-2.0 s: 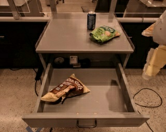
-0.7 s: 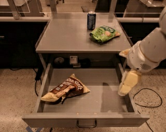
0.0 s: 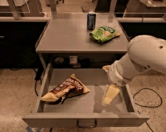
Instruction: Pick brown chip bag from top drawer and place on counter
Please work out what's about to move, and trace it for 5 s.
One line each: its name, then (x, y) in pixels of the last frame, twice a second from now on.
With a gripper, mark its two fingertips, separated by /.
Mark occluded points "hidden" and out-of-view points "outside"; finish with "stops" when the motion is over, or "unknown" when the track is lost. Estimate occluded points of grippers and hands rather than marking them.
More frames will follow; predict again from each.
robot gripper: (103, 68)/(105, 104) (103, 68)/(105, 105) (101, 69)/(102, 104) (93, 69)/(95, 101) (84, 69)/(85, 98) (81, 70)/(82, 99) (79, 71)/(79, 100) (78, 75)/(77, 96) (76, 80)/(75, 90) (76, 81)/(76, 88) (76, 82)/(76, 88)

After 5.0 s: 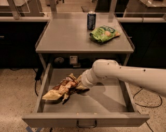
brown chip bag: (66, 88) (66, 86) (67, 81) (68, 75) (68, 71) (68, 68) (67, 64) (67, 54) (63, 38) (60, 27) (57, 26)
robot gripper: (76, 82)/(76, 88) (75, 78)/(75, 84) (74, 69)/(75, 75) (74, 63)/(76, 69) (74, 57)/(76, 63) (74, 53)/(75, 59) (74, 50)/(75, 55) (73, 39)/(74, 44) (68, 21)/(69, 27) (64, 9)/(65, 15) (60, 8)/(62, 14)

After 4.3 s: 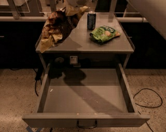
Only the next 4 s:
brown chip bag: (61, 27) (58, 26) (55, 25) (55, 25) (61, 27) (67, 29) (72, 31) stops
robot gripper: (65, 9)/(66, 15) (61, 8)/(63, 14) (58, 7)/(60, 13) (58, 8)/(60, 13) (65, 11)/(67, 16) (71, 14)/(73, 19) (76, 17)/(78, 22) stops

